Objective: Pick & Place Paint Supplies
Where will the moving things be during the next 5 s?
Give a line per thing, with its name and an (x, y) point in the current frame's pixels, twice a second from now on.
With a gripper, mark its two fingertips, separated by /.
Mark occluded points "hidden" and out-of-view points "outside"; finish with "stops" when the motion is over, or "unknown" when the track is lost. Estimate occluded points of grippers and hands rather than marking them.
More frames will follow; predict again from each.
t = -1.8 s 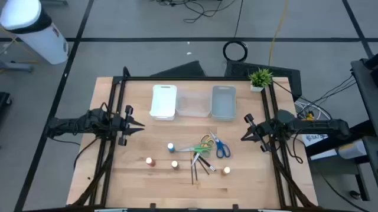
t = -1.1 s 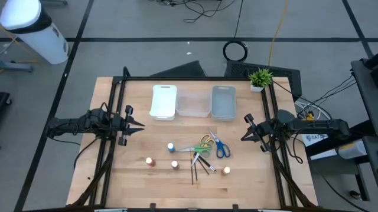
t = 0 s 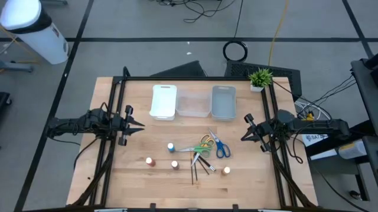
robot's right gripper: (240, 141)/(240, 141) (240, 141)/(240, 141) (240, 141)/(240, 141) (241, 139)/(241, 139) (245, 130)/(245, 130) (254, 143)/(254, 143) (254, 176)/(246, 166) (209, 147)/(211, 137) (206, 149)/(209, 143) (208, 148)/(211, 142) (206, 150)/(208, 145)

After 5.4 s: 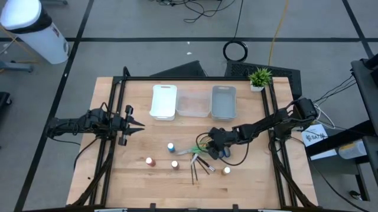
green scissors: (196, 150) (191, 151) (200, 135) (221, 102) (229, 98) (228, 104) (226, 107) stops
robot's right gripper: (205, 148)/(206, 145) (202, 147)/(202, 147) (211, 134)/(211, 133) (238, 101)/(238, 101) (244, 96)/(245, 96) (235, 97)/(236, 97) (231, 99)/(232, 98) (227, 108)/(229, 103) (210, 132)/(211, 126) (208, 160)/(206, 152) (222, 150)/(224, 142)

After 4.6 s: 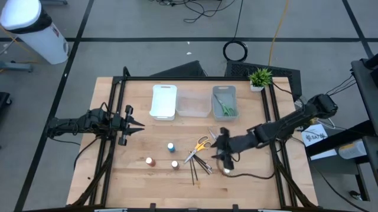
blue scissors: (220, 146) (220, 146) (220, 145) (219, 144) (221, 144) (225, 136) (226, 123) (227, 111) (228, 104) (228, 106) (226, 108)
thin paintbrush: (192, 170) (192, 170) (192, 170) (190, 172) (187, 176) stops
thin paintbrush: (195, 170) (195, 170) (195, 170) (193, 171) (189, 174) stops
robot's right gripper: (212, 155)/(212, 146) (221, 151)/(224, 144) (221, 151)/(224, 144) (228, 150)/(230, 147) (229, 149)/(229, 146) (226, 144)/(227, 142) (225, 127)/(226, 125) (229, 107)/(231, 105) (229, 108)/(231, 107) (229, 110)/(231, 108) (219, 112)/(223, 107)

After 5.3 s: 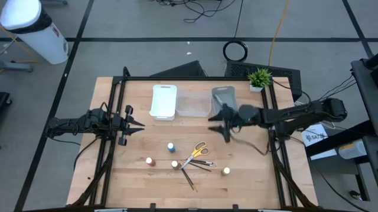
yellow scissors: (196, 154) (196, 154) (195, 153) (194, 152) (197, 147) (198, 146) (197, 146) (198, 146) (200, 143) (204, 132) (214, 112)
dark brown paint bottle: (175, 165) (175, 165) (174, 164) (168, 159) (159, 159) (160, 157) (165, 155) stops
robot's right gripper: (206, 129)/(206, 122) (203, 152)/(201, 145) (203, 152)/(201, 147) (207, 149)/(206, 147) (205, 146)/(205, 146) (203, 145)/(203, 145) (206, 148)/(206, 141) (208, 147)/(208, 143) (209, 146)/(209, 144) (208, 137)/(208, 137) (226, 107)/(226, 107)

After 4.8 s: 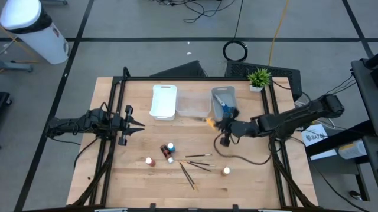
yellow scissors: (208, 121) (224, 100) (226, 102) (226, 105) stops
ochre paint bottle: (226, 171) (226, 171) (226, 171) (226, 171) (226, 171) (226, 171) (226, 171) (226, 171) (226, 172) (226, 172) (220, 156)
robot's right gripper: (215, 121)/(216, 121) (230, 104)/(230, 104) (232, 108)/(233, 108) (228, 110)/(233, 107) (215, 125)/(216, 120) (233, 162)/(231, 156) (238, 164)/(237, 161) (235, 168)/(233, 162) (225, 182)/(222, 170) (223, 177)/(222, 172) (213, 166)/(212, 160)

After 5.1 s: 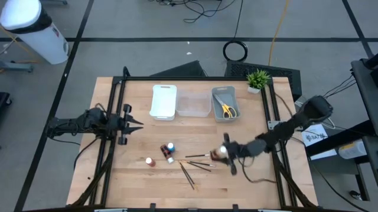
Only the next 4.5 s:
ochre paint bottle: (219, 153) (202, 132) (189, 130) (186, 131) (185, 131) (185, 131) (185, 130) (177, 118) (173, 107) (170, 97)
robot's left gripper: (144, 124)/(143, 128) (140, 129)/(138, 133) (170, 119)/(171, 122) (184, 121)/(184, 129) (188, 125)/(188, 136) (186, 124)/(187, 133) (187, 126)/(187, 131) (176, 111)/(177, 116) (160, 87)/(163, 91) (166, 83)/(169, 86)
robot's right gripper: (209, 156)/(208, 151) (197, 138)/(197, 134) (185, 133)/(185, 129) (184, 135)/(184, 131) (182, 134)/(183, 130) stops

